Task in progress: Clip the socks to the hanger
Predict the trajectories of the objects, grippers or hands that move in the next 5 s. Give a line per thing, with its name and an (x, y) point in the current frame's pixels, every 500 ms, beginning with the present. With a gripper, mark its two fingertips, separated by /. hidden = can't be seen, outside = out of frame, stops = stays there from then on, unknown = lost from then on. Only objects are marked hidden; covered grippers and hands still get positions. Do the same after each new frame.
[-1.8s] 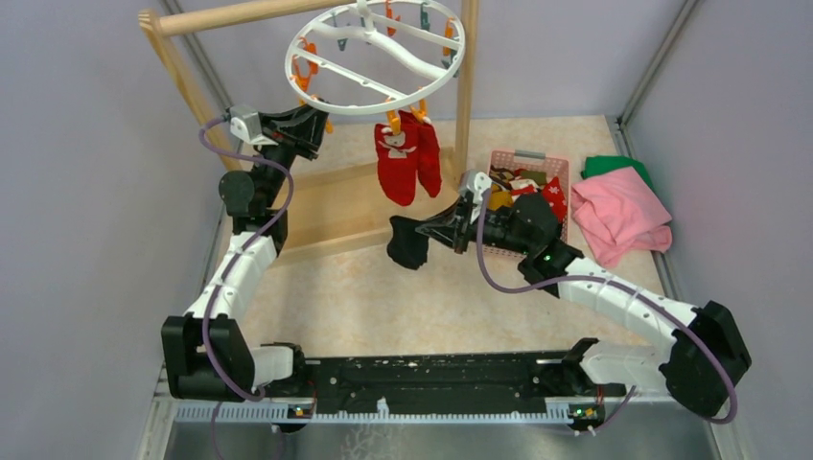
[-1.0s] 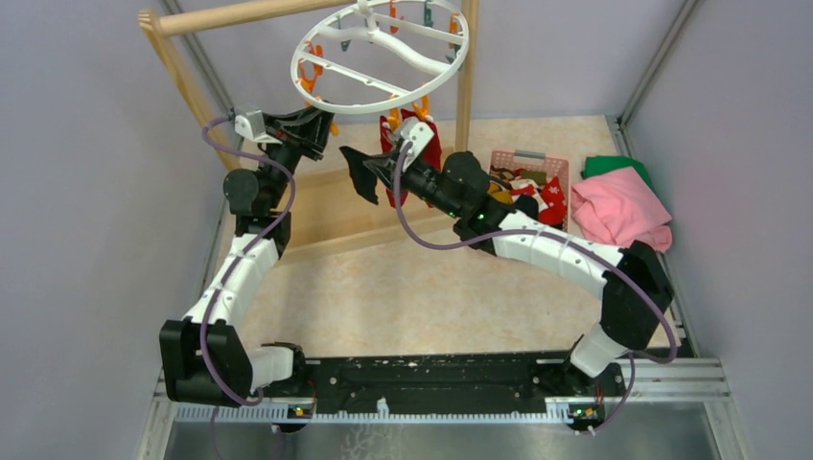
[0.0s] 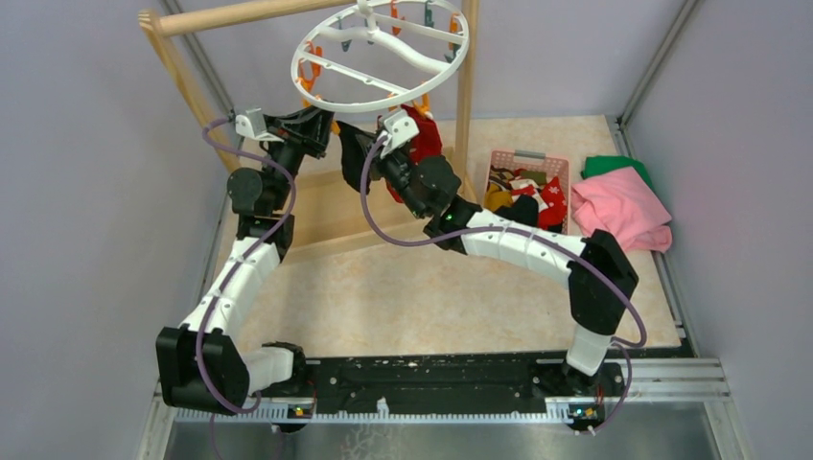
robot's right gripper: (356, 134)/(357, 133) (346, 138)/(347, 138) (347, 136)/(348, 136) (350, 132)/(351, 131) (344, 135)/(345, 134) (342, 136)/(343, 135) (338, 142)/(339, 141) (343, 138)/(344, 138) (346, 135)/(347, 134) stops

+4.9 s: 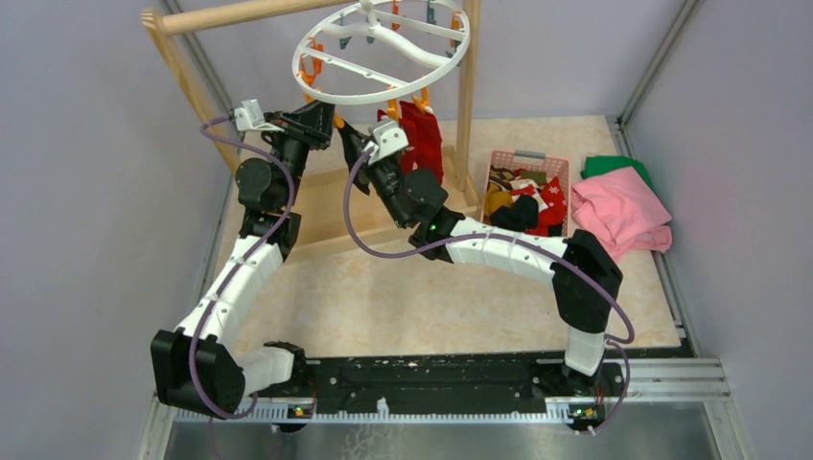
robot's right gripper: (350, 133)/(351, 133) (345, 135)/(346, 134) (340, 133)/(341, 132) (335, 133)/(336, 132) (341, 131)/(342, 130) (343, 129)/(344, 128) (343, 128)/(344, 127) (362, 118)/(363, 117) (359, 124)/(360, 123) (354, 129)/(355, 128) (351, 133)/(352, 132)

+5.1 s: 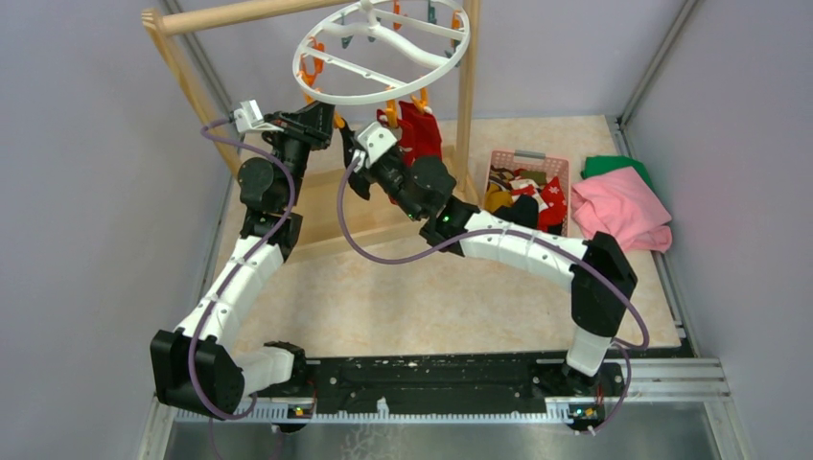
black sock: (356, 163) (361, 160) (360, 163) (359, 167) (355, 168) (356, 167) (353, 157) (347, 153) (352, 161) (339, 172) (342, 173)
white round clip hanger: (381, 47) (381, 47) (382, 47) (382, 47) (382, 47) (381, 48) (362, 45) stops
red sock with bear face: (398, 151) (396, 151) (396, 151) (395, 151) (395, 151) (396, 152) (404, 160) (427, 155) (417, 163) (413, 168) (409, 167)
red sock: (427, 145) (423, 145) (423, 145) (422, 145) (422, 145) (423, 147) (429, 151) (451, 142) (443, 147) stops
robot's left gripper: (328, 98)/(332, 97) (326, 98)/(330, 96) (325, 99)/(329, 97) (326, 99)/(329, 97) (326, 99)/(330, 97) (322, 104)/(332, 99) (317, 123)/(337, 114) (312, 157)/(340, 157) (335, 199)/(363, 210) (348, 221)/(373, 239) (344, 234)/(370, 245)
robot's right gripper: (349, 135)/(350, 134) (347, 131)/(348, 130) (342, 136)/(343, 135) (344, 132)/(345, 131) (340, 128)/(341, 127) (341, 128)/(342, 127) (341, 128)/(346, 124) (357, 158)/(379, 140) (403, 184)/(434, 155) (407, 217)/(431, 180) (400, 230)/(420, 193)

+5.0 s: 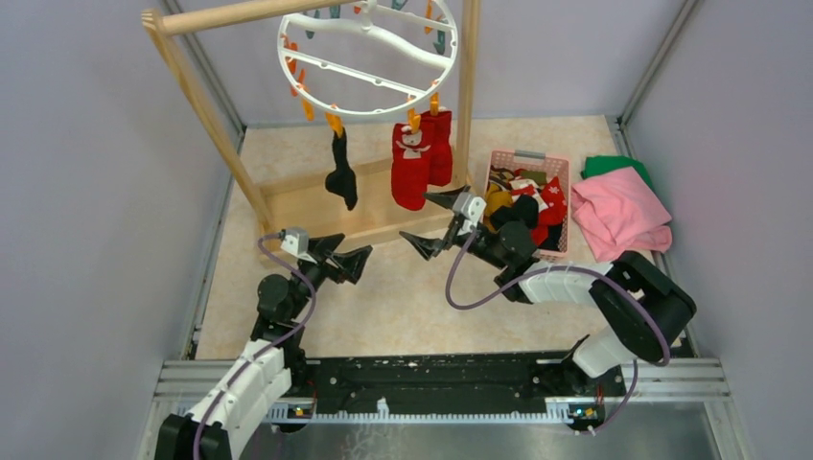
black sock: (514, 215) (513, 216) (510, 219) (504, 220) (489, 221) (475, 222) (459, 229) (437, 258) (416, 285) (412, 291) (413, 295)
robot's left gripper: (344, 235)/(370, 246) (354, 250)/(377, 261) (357, 251)/(379, 263) (357, 251)/(379, 263) (359, 252)/(381, 264) (374, 249)/(389, 270) (392, 253)/(405, 292) (383, 248)/(399, 286) (388, 257)/(400, 290) (395, 262)/(403, 292) (398, 264)/(405, 293)
robot's right gripper: (400, 230)/(420, 194) (435, 201)/(466, 185) (518, 192)/(540, 202) (520, 211)/(532, 218) (538, 205)/(538, 205) (528, 197)/(529, 197) (453, 227)/(453, 226) (424, 267)/(424, 267) (419, 278)/(419, 277) (414, 283)/(414, 282) (413, 288)/(413, 287)

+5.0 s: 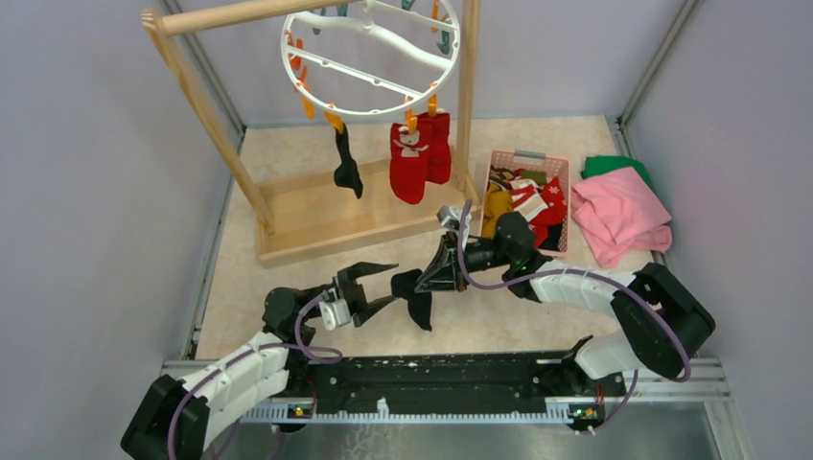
black sock: (413, 295) (414, 295) (417, 282) (420, 270) (422, 272) (424, 276) (426, 272) (430, 265) stops
robot's left gripper: (399, 267)/(405, 293) (405, 282)/(405, 282) (400, 271)/(400, 271) (407, 258)/(407, 258) (412, 259)/(412, 259) (412, 257)/(414, 260) (390, 250)/(405, 282) (366, 231)/(391, 258) (346, 204)/(367, 221) (327, 178)/(347, 190) (321, 169)/(342, 177)
robot's right gripper: (413, 288)/(413, 287) (413, 290)/(412, 287) (419, 287)/(418, 261) (427, 299)/(428, 259) (423, 278)/(425, 261) (423, 269)/(423, 268) (427, 255)/(427, 254) (432, 248)/(433, 247) stops

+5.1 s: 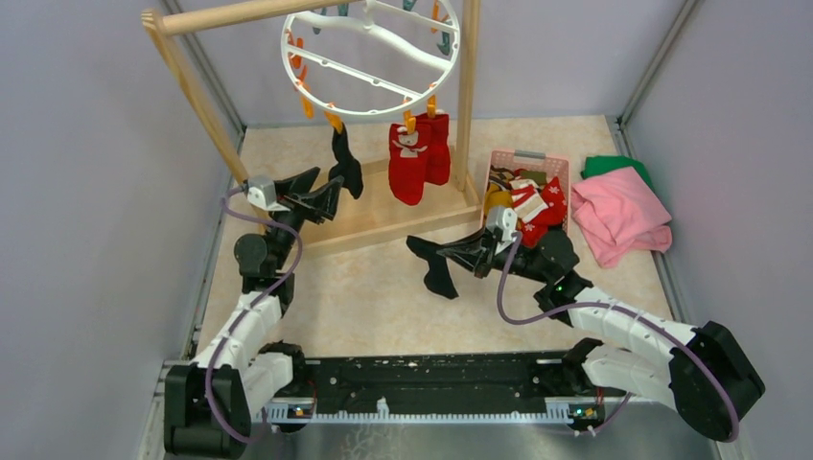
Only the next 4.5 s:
black sock: (346, 164) (346, 163) (350, 163) (362, 164) (402, 169) (431, 158) (448, 141) (456, 131) (451, 134) (440, 141)
black sock: (433, 266) (434, 267) (434, 268) (434, 268) (435, 267) (438, 262) (455, 249) (462, 244) stops
orange clip: (333, 121) (333, 121) (334, 121) (339, 122) (368, 126) (400, 121) (416, 115) stops
red sock with bear face: (408, 164) (407, 163) (406, 163) (408, 163) (425, 153) (439, 133) (442, 107) (440, 92) (438, 94) (440, 101)
red sock: (436, 149) (436, 147) (435, 149) (437, 148) (449, 134) (452, 114) (450, 90) (443, 75) stops
robot's left gripper: (317, 168)/(340, 175) (317, 167)/(345, 174) (334, 172)/(345, 175) (362, 174)/(362, 174) (411, 171)/(411, 171) (445, 147)/(445, 147) (460, 122)/(460, 122) (462, 113)/(462, 114) (454, 128)/(475, 142) (448, 150)/(473, 175)
robot's right gripper: (437, 247)/(438, 246) (437, 249)/(438, 248) (437, 251)/(438, 250) (437, 251)/(437, 250) (438, 250)/(438, 249) (445, 244)/(445, 243) (460, 232)/(461, 231) (469, 227)/(470, 226) stops

